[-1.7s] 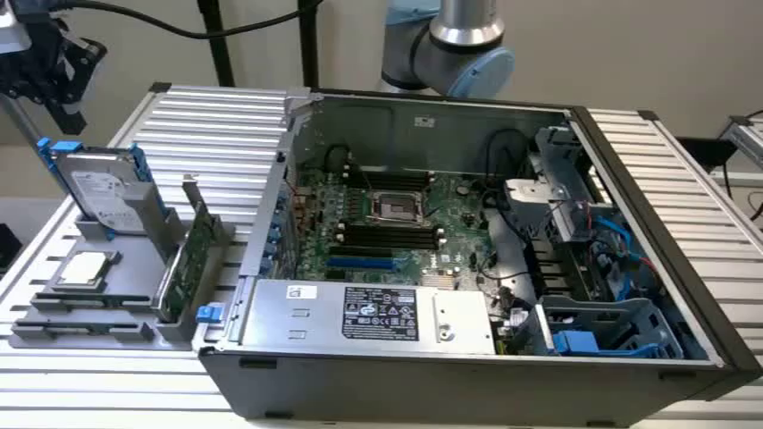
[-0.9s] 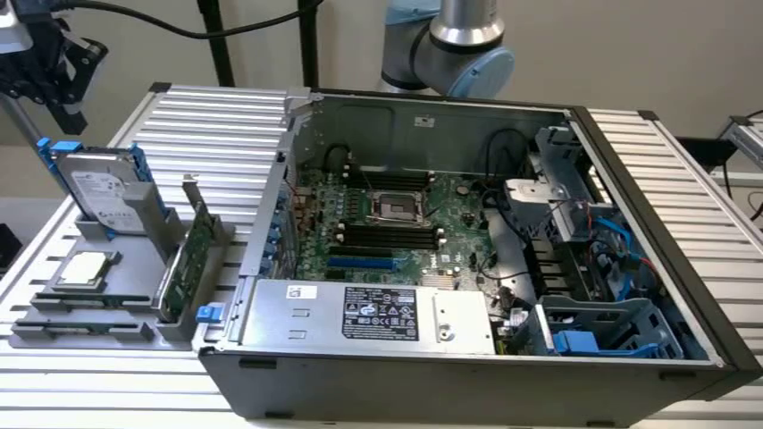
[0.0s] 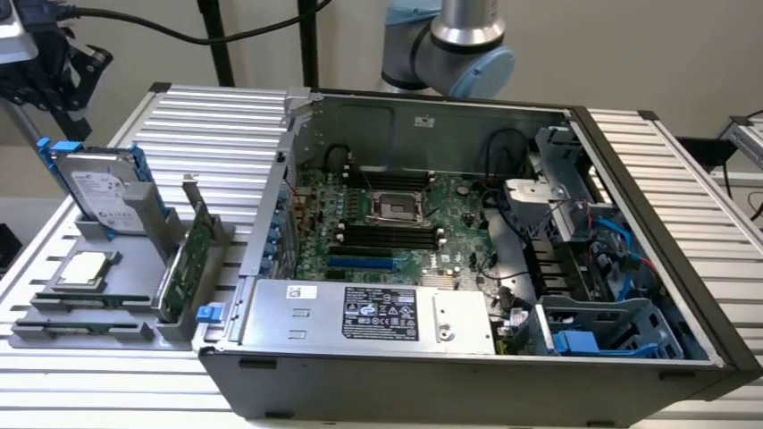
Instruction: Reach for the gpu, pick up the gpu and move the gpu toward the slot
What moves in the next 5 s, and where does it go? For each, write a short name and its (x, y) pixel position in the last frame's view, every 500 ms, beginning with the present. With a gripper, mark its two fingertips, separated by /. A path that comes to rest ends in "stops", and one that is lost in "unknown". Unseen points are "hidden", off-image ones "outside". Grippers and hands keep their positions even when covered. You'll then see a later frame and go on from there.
black two-finger gripper: (75, 139)/(87, 136) (84, 152)/(96, 149) (99, 164)/(111, 160) (117, 175)/(129, 172) (126, 182)/(138, 178) (135, 188)/(146, 184) (144, 194)/(155, 191) (144, 194)/(155, 191) (144, 194)/(155, 191) (138, 194)/(160, 191) (132, 195)/(166, 193)

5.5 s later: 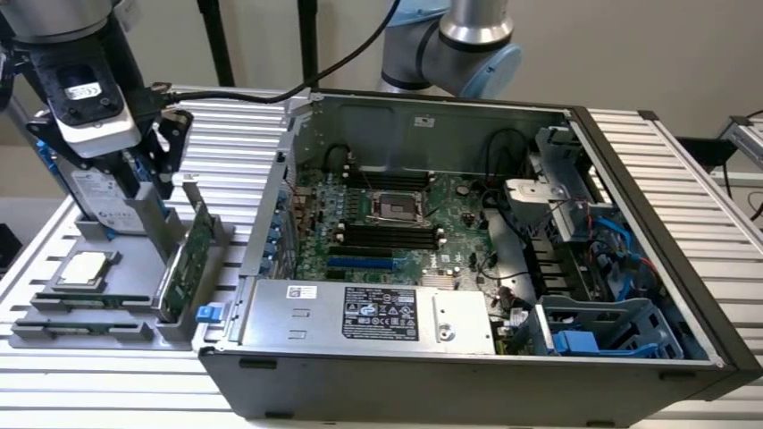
black two-finger gripper: (132, 198)/(167, 195) (133, 206)/(168, 203) (135, 214)/(169, 211) (136, 224)/(172, 220) (139, 232)/(175, 228) (143, 240)/(179, 236) (147, 245)/(182, 242) (150, 250)/(184, 248) (153, 254)/(187, 251) (156, 257)/(189, 257) (159, 259)/(190, 259)

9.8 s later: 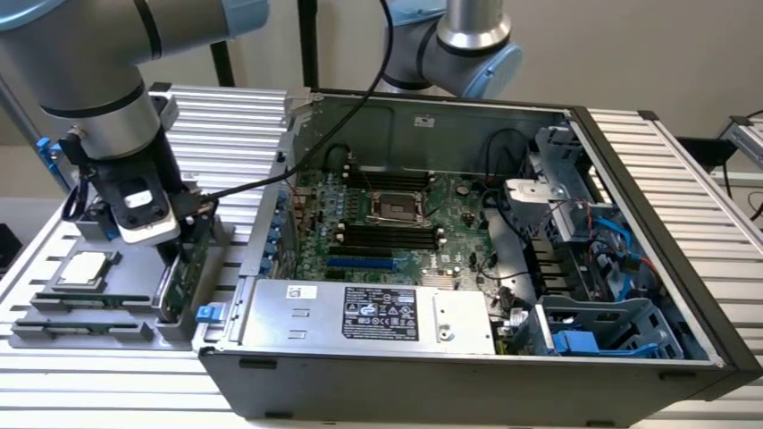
green graphics card: (185, 263) (185, 263) (184, 263) (183, 261) (180, 257) (175, 251) (170, 244) (165, 234) (166, 223) (168, 211) (170, 199)
black two-finger gripper: (170, 265)/(187, 262) (170, 263)/(187, 261) (169, 261)/(187, 260) (167, 258)/(185, 257) (165, 255)/(184, 253) (160, 248)/(179, 245) (156, 238)/(175, 236) (152, 226)/(171, 224) (153, 212)/(173, 209) (156, 196)/(177, 194) (159, 180)/(180, 179)

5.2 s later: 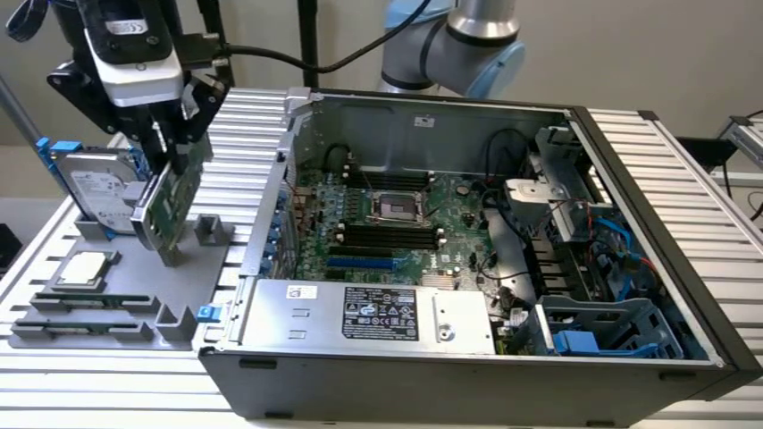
green graphics card: (170, 194) (190, 182) (209, 170) (228, 159) (247, 147) (272, 148) (297, 150) (324, 152) (349, 153) (370, 152) (390, 152)
black two-finger gripper: (160, 174)/(181, 173) (179, 159)/(201, 159) (198, 144)/(222, 145) (218, 129)/(242, 131) (237, 114)/(262, 117) (266, 115)/(290, 119) (292, 118)/(316, 122) (320, 123)/(342, 127) (344, 126)/(366, 130) (364, 127)/(385, 130) (385, 127)/(405, 130)

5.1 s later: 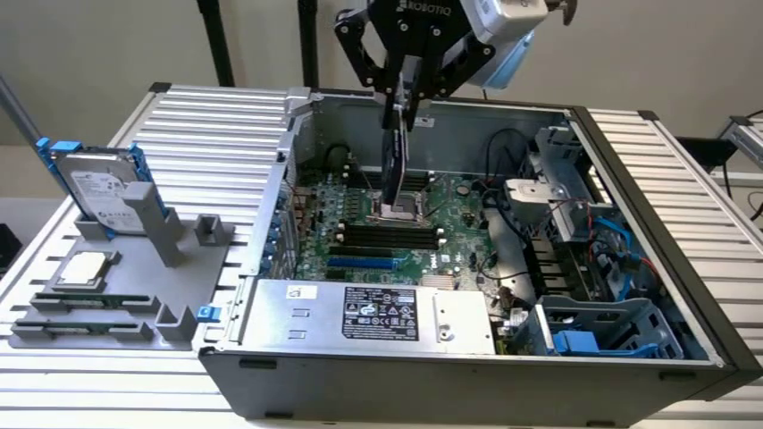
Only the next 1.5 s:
green graphics card: (395, 151) (407, 154) (416, 158) (422, 162)
black two-finger gripper: (389, 127)/(409, 130) (401, 131)/(421, 132) (410, 134)/(429, 136) (415, 138)/(435, 139)

